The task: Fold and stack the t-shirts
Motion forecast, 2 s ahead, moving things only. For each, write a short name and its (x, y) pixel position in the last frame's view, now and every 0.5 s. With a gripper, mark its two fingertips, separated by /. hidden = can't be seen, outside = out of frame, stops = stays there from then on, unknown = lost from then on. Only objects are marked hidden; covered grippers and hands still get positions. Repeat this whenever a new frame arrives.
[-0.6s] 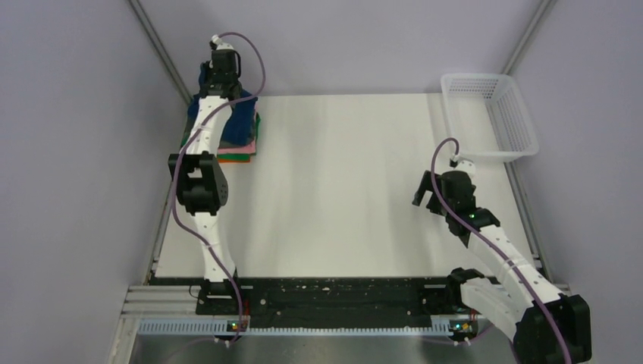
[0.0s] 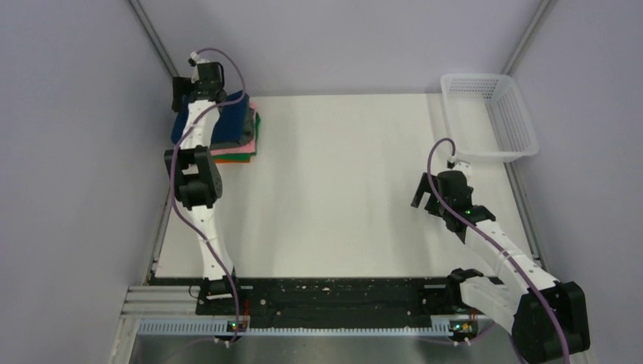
robot's left gripper: (173, 107)/(199, 108) (201, 115)/(227, 112) (239, 127)/(263, 121) (217, 117)/(244, 105) (220, 191)/(244, 175)
robot's right gripper: (417, 197)/(444, 206) (417, 195)/(444, 205) (418, 193)/(444, 202) (420, 192)/(447, 202) (433, 189)/(459, 202)

